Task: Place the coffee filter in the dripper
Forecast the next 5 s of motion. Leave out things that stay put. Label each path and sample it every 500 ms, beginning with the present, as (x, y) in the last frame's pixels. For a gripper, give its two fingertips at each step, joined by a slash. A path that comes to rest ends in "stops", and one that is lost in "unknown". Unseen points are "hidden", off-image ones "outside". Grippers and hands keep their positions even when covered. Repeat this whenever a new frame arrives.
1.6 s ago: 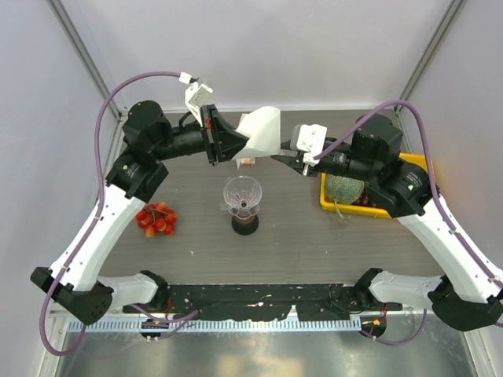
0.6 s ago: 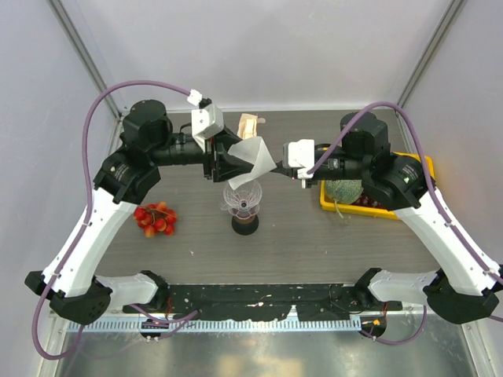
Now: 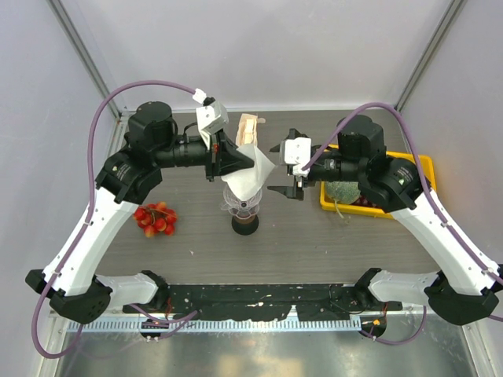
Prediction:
white paper coffee filter: (249, 172) (251, 171) (252, 171) (249, 173) (249, 174) (251, 174) (251, 179) (249, 188) (249, 192) (257, 177) (261, 172)
robot's left gripper: (254, 162)/(254, 162) (258, 165)/(258, 165) (255, 165)/(256, 169) (254, 169)/(254, 170) (252, 165)/(252, 165) (254, 160)/(254, 162) (248, 151)/(250, 170) (258, 166)/(256, 184) (258, 182)/(258, 182) (260, 159)/(260, 159) (265, 158)/(265, 159)
robot's right gripper: (268, 187)/(270, 152) (258, 182)/(259, 155) (260, 181)/(259, 168) (261, 181)/(261, 172) (265, 193)/(265, 163) (261, 172)/(261, 171) (264, 186)/(264, 185) (264, 194)/(264, 193) (265, 205)/(262, 192) (282, 194)/(286, 156) (272, 181)/(273, 146)

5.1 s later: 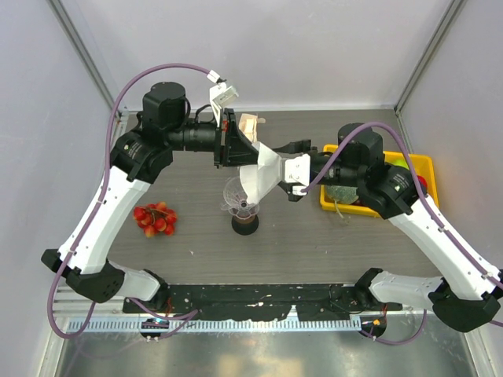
white paper coffee filter: (261, 172) (260, 170) (259, 157) (254, 128) (254, 107) (258, 109) (261, 112) (264, 130) (265, 156) (269, 174) (268, 175)
robot's left gripper: (265, 158)/(265, 159) (264, 158)/(264, 158) (255, 141)/(255, 141) (244, 112)/(244, 112) (244, 94)/(244, 94) (247, 97)/(247, 97) (247, 108)/(247, 108) (238, 110)/(239, 110) (264, 146)/(264, 146) (271, 156)/(271, 156) (271, 160)/(271, 161)
robot's right gripper: (272, 178)/(272, 150) (273, 169)/(273, 161) (275, 181)/(281, 145) (276, 113)/(306, 90) (261, 110)/(294, 89) (267, 96)/(302, 79) (266, 101)/(299, 83) (301, 126)/(329, 91) (288, 175)/(297, 139) (278, 198)/(279, 162) (275, 186)/(276, 170)

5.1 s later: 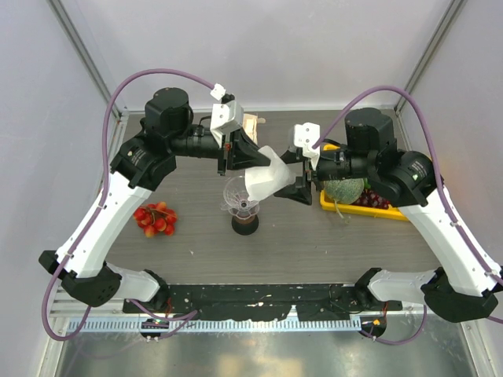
white paper coffee filter: (268, 174) (272, 161) (275, 160) (274, 163) (273, 171) (277, 162) (277, 166) (272, 155) (271, 148) (269, 145) (263, 152)
robot's left gripper: (271, 161)/(271, 161) (270, 158)/(270, 158) (271, 160)/(271, 161) (273, 163)/(273, 164) (274, 164)/(274, 165) (276, 162)/(276, 163) (274, 157)/(275, 170) (270, 153)/(270, 153) (269, 147)/(269, 147) (269, 144)/(269, 144) (252, 151)/(252, 151)
robot's right gripper: (275, 193)/(276, 163) (277, 178)/(281, 154) (279, 173)/(281, 160) (277, 168)/(277, 167) (279, 191)/(283, 158) (275, 174)/(276, 171) (276, 176)/(276, 175) (279, 187)/(281, 167) (286, 165)/(295, 138) (284, 147)/(287, 138) (290, 171)/(305, 136)

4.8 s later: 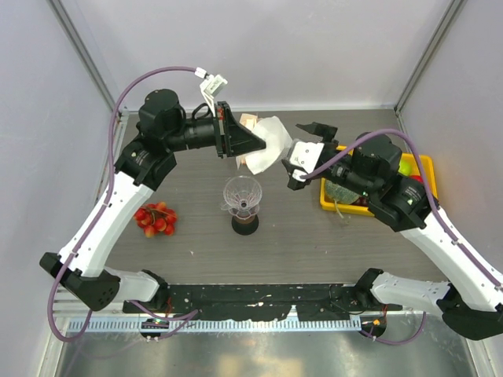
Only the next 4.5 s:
white paper coffee filter: (266, 145) (258, 161) (249, 178) (242, 190) stops
robot's left gripper: (265, 143)/(265, 143) (232, 169)/(232, 169) (237, 175)/(237, 175) (217, 169)/(225, 174) (235, 179)/(236, 179) (236, 188)/(237, 188) (237, 194)/(237, 194) (237, 192)/(237, 192) (236, 190)/(236, 190) (229, 186)/(234, 191)
robot's right gripper: (283, 160)/(296, 126) (290, 182)/(306, 149) (280, 168)/(298, 142) (274, 184)/(285, 158) (254, 189)/(258, 177) (251, 198)/(254, 188) (253, 203)/(255, 193) (252, 203)/(254, 193) (250, 212)/(252, 192) (252, 207)/(255, 180)

